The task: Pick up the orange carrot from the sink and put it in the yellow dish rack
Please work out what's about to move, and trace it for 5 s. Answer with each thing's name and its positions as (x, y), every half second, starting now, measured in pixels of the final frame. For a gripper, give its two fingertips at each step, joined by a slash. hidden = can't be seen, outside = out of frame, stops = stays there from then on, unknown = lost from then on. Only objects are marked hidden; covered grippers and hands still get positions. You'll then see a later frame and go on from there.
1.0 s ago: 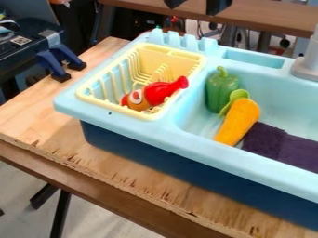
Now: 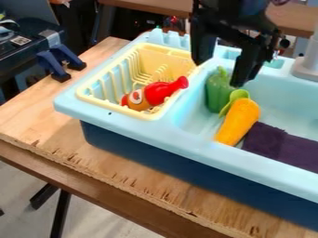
orange toy carrot: (237, 119) (237, 119) (237, 119) (237, 115) (240, 96) (242, 77) (244, 57) (196, 8) (140, 3) (124, 33) (119, 52)
black robot gripper: (199, 64)/(236, 87) (201, 78)/(238, 99) (214, 105)/(248, 126) (217, 118)/(248, 137) (219, 98)/(246, 114) (221, 79)/(244, 92) (223, 60)/(241, 69) (176, 6)/(194, 14) (124, 0)/(141, 8) (108, 32)/(124, 41) (103, 52)/(120, 60)

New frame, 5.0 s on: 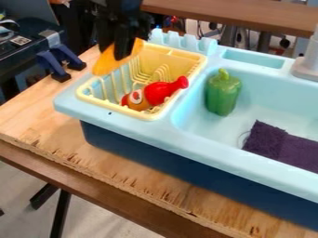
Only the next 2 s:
orange toy carrot: (119, 52) (129, 57) (137, 64) (135, 73) (136, 73)
black robot gripper: (103, 52)/(120, 60) (114, 58)/(130, 66) (122, 61)/(143, 69) (119, 56)/(151, 66) (114, 40)/(147, 50)

